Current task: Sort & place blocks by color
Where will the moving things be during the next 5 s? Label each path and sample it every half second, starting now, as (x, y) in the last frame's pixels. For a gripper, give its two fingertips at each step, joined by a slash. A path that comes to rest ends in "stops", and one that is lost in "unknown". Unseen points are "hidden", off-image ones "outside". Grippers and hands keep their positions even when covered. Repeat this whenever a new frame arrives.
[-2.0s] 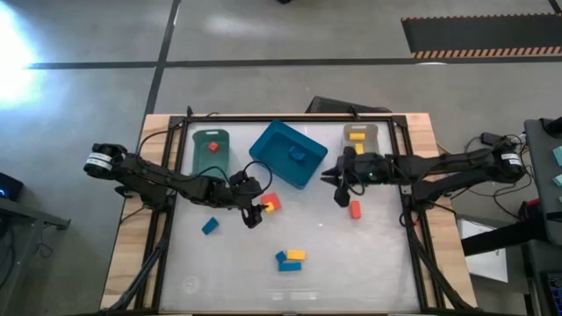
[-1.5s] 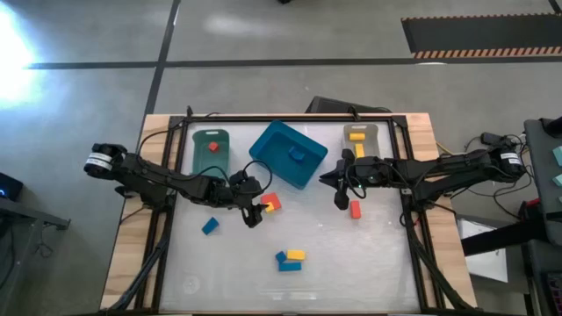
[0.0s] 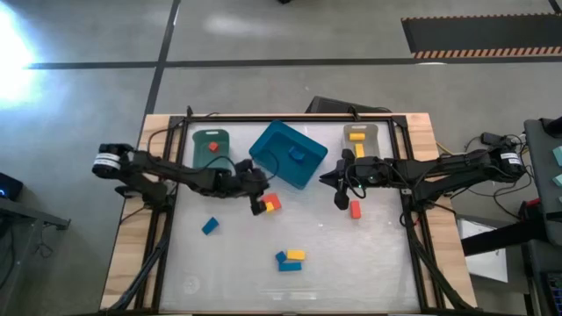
small red block: (265, 199) (265, 199) (265, 199) (265, 199) (264, 200) (259, 203) stops
robot's left gripper: (270, 187)/(270, 187) (270, 196)/(270, 196) (269, 196)/(269, 196) (268, 196)/(268, 196) (266, 197)/(266, 197) (259, 199)/(259, 199) (258, 200)/(258, 200) (256, 205)/(257, 210) (255, 201)/(258, 214) (256, 199)/(260, 211) (258, 196)/(262, 209)

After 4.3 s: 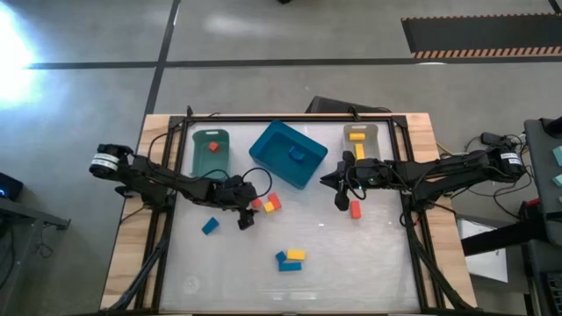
small red block: (256, 203) (257, 203) (258, 202) (258, 201) (254, 194) (230, 165) (216, 147) hidden hidden hidden hidden
robot's left gripper: (255, 199)/(259, 212) (257, 197)/(261, 209) (257, 196)/(262, 209) (257, 200)/(260, 205) (259, 196)/(261, 203) (238, 161)/(242, 168) (209, 147)/(215, 151) (205, 149)/(211, 153) (205, 147)/(213, 152) (211, 147)/(220, 153) (231, 153)/(238, 161)

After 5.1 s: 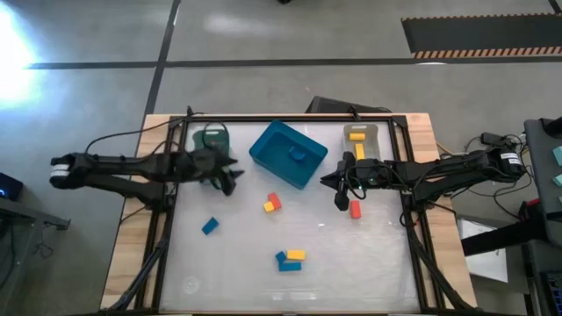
blue block: (210, 226) (210, 226) (210, 226) (210, 226) (210, 226) (210, 226) (242, 217) (262, 211) hidden hidden hidden
robot's left gripper: (239, 161)/(244, 171) (255, 193)/(257, 204) (257, 198)/(260, 210) (212, 222)/(217, 229) (208, 221)/(214, 230) (209, 220)/(216, 231) (230, 218)/(232, 224) (275, 185)/(276, 192) (277, 150)/(277, 157) (286, 141)/(287, 147) (285, 142)/(287, 150)
robot's right gripper: (320, 181)/(320, 179) (319, 180)/(319, 179) (318, 180)/(318, 178) (317, 181)/(318, 179) (317, 181)/(318, 179) (317, 181)/(318, 179) (317, 180)/(317, 179) (314, 189)/(314, 187) (317, 194)/(317, 192) stops

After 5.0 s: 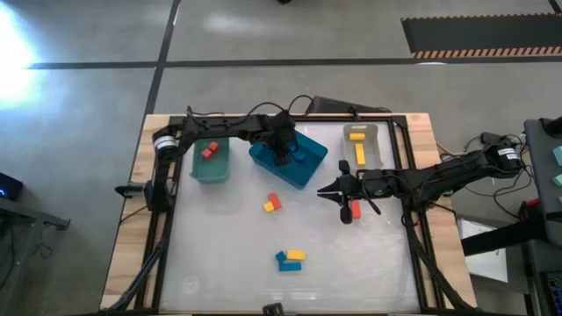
small yellow block: (269, 207) (269, 207) (269, 207) (269, 207) (269, 207) (268, 206) (278, 200) (290, 198) (300, 197) (307, 196) (309, 196)
robot's left gripper: (285, 142)/(287, 150) (286, 158)/(288, 167) (275, 197)/(276, 208) (268, 198)/(270, 208) (269, 200)/(271, 214) (269, 203)/(270, 210) (280, 197)/(281, 204) (293, 194)/(293, 202) (300, 194)/(300, 202) (310, 192)/(310, 200) (310, 192)/(311, 201)

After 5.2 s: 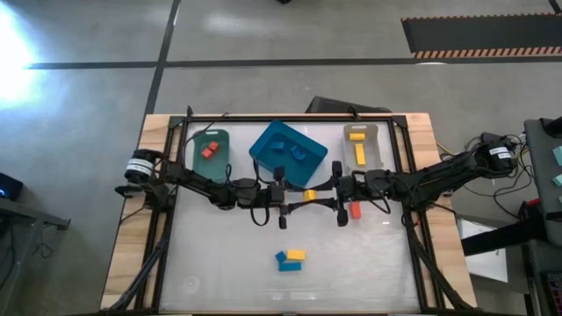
small yellow block: (309, 196) (309, 195) (311, 197) (336, 167) hidden hidden hidden hidden (350, 147) stops
robot's left gripper: (310, 192)/(311, 201) (309, 190)/(310, 205) (300, 185)/(301, 206) (280, 171)/(284, 191) (278, 170)/(283, 190) (278, 169)/(283, 189) (278, 170)/(283, 189) stops
robot's right gripper: (310, 198)/(309, 190) (309, 198)/(309, 191) (310, 200)/(309, 193) (335, 170)/(339, 164) (360, 144)/(366, 143) (356, 146)/(363, 145) (353, 144)/(362, 143) (349, 143)/(358, 141) (337, 172)/(342, 168) (346, 206)/(352, 203) (354, 212)/(362, 208)

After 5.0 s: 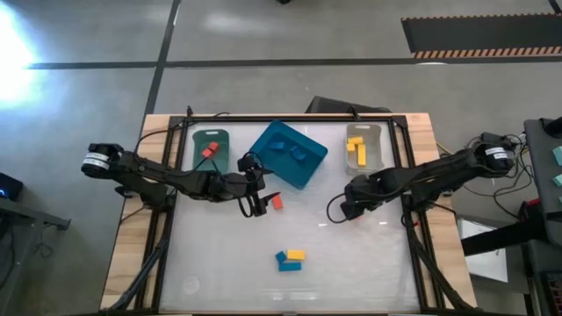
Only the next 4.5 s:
long red block: (355, 210) (355, 210) hidden (298, 201) (284, 200) (284, 197) (284, 193) (279, 186) (264, 172) (253, 161)
robot's left gripper: (275, 173)/(280, 192) (275, 172)/(280, 191) (277, 175)/(281, 194) (285, 182)/(287, 203) (292, 186)/(293, 207) (293, 190)/(294, 203) (292, 190)/(293, 197) (292, 188)/(293, 196) (285, 181)/(287, 188) (239, 151)/(244, 155)
robot's right gripper: (354, 212)/(362, 208) (350, 216)/(359, 211) (343, 215)/(347, 211) (296, 208)/(295, 200) (281, 206)/(280, 198) (281, 203)/(280, 194) (281, 200)/(281, 189) (281, 198)/(281, 185) (286, 193)/(286, 175) (294, 185)/(296, 168)

